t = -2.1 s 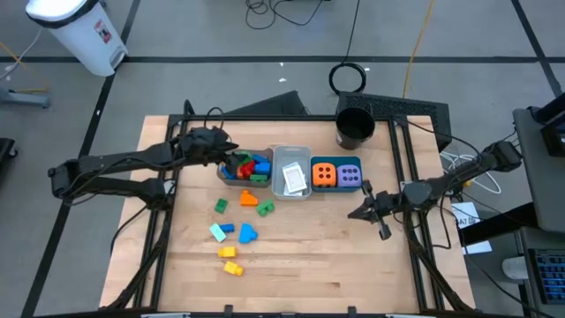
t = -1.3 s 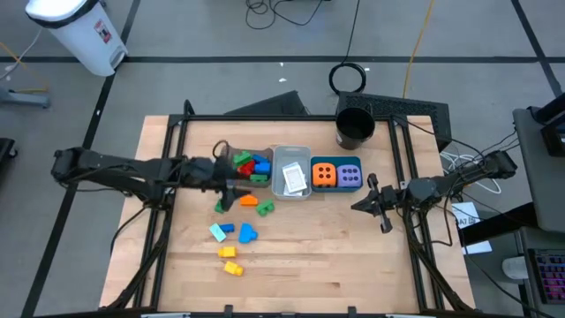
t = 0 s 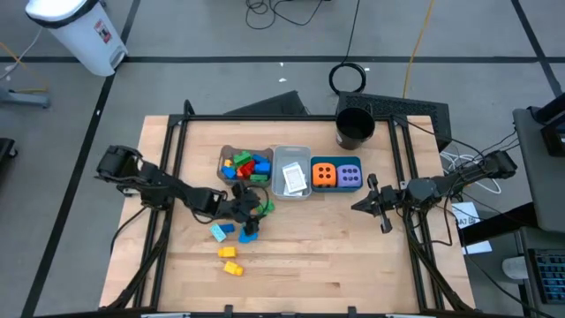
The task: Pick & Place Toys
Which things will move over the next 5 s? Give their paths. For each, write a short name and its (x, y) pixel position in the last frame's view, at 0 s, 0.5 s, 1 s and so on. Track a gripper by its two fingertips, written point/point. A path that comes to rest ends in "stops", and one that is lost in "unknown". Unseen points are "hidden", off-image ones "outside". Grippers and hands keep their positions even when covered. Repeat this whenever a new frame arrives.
green arch block: (266, 208) (268, 212) (271, 216) (272, 216) (275, 221) (277, 232) stops
robot's left gripper: (261, 200)/(266, 215) (266, 223)/(266, 239) (270, 217)/(267, 235) (275, 212)/(271, 228) (276, 210)/(274, 227) (280, 229)/(277, 247) (271, 229)/(275, 244) (267, 222)/(276, 235) (269, 226)/(279, 238) (267, 228)/(277, 240) (273, 233)/(277, 240)

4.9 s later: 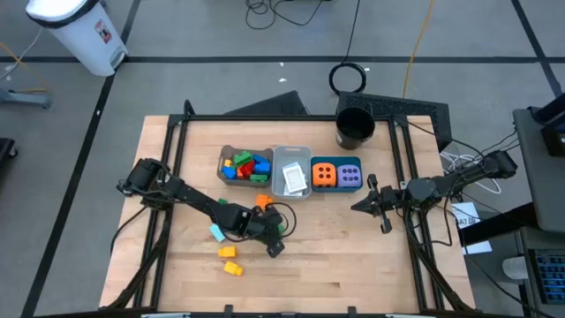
green arch block: (278, 231) (278, 234) (266, 212) (248, 171) (247, 163) (251, 167) (252, 169) stops
robot's left gripper: (271, 232)/(276, 239) (277, 237)/(279, 240) (275, 222)/(276, 223) (254, 177)/(255, 178) (248, 165)/(248, 165) (253, 166)/(253, 166) (252, 165)/(257, 171) (248, 166)/(255, 176) (255, 183)/(261, 194) (256, 201)/(262, 212) (255, 203)/(265, 215)

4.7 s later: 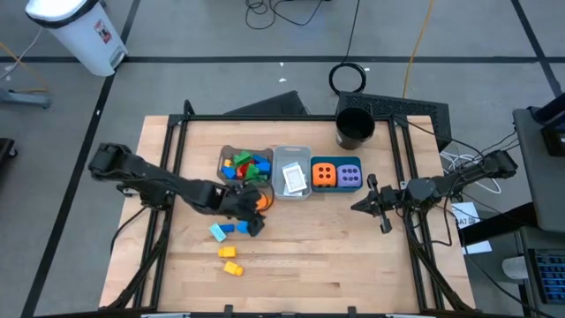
orange block: (262, 202) (263, 201) (265, 200) (266, 198) (266, 197) (262, 196) (248, 180) (232, 160) (229, 155) stops
robot's left gripper: (258, 206)/(265, 217) (254, 201)/(265, 212) (257, 197)/(267, 207) (258, 197)/(268, 207) (260, 198)/(267, 205) (261, 202)/(267, 208) (248, 181)/(254, 188) (231, 160)/(239, 164) (226, 161)/(234, 163) stops

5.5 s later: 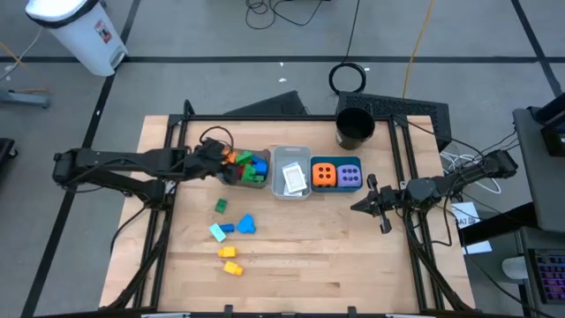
small green block: (221, 206) hidden (221, 206) (221, 205) (222, 205) hidden (256, 187) (261, 169) hidden hidden hidden
robot's left gripper: (229, 157)/(241, 163) (233, 188)/(240, 198) (218, 203)/(228, 212) (216, 201)/(227, 209) (215, 200)/(227, 207) (225, 201)/(231, 204) (243, 197)/(248, 202) (263, 175)/(267, 182) (256, 149)/(261, 154) stops

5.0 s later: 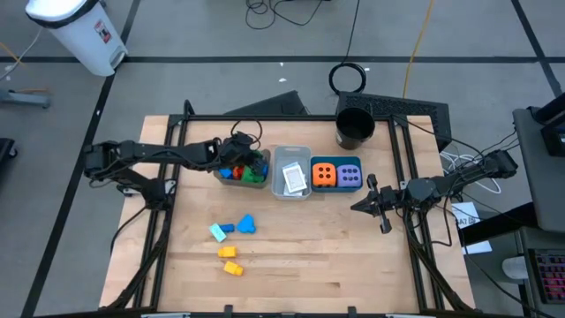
robot's left gripper: (256, 152)/(262, 156) (261, 155)/(267, 159) (260, 155)/(269, 162) (256, 159)/(262, 168) (244, 212)/(244, 225) (221, 224)/(223, 239) (214, 223)/(213, 238) (223, 221)/(221, 235) (223, 222)/(222, 236) (223, 223)/(222, 235) (225, 224)/(226, 233)

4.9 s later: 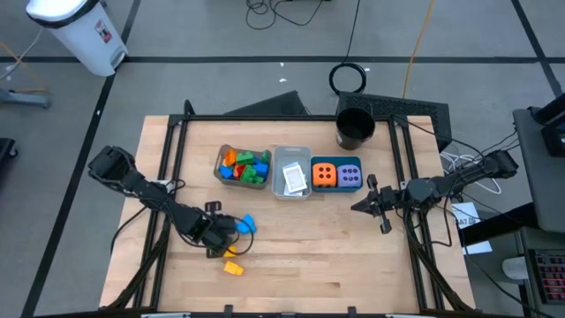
blue T-shaped block: (246, 224) (248, 225) (249, 226) (249, 226) (249, 226) (249, 226) (249, 226) (249, 226) (249, 226) (252, 237) (255, 249)
robot's left gripper: (225, 225)/(225, 232) (229, 224)/(230, 232) (240, 207)/(242, 215) (237, 164)/(242, 170) (238, 160)/(244, 164) (236, 160)/(246, 165) (248, 172)/(256, 181) (247, 204)/(254, 214) (235, 208)/(246, 215) (233, 210)/(245, 216) (231, 213)/(241, 219)

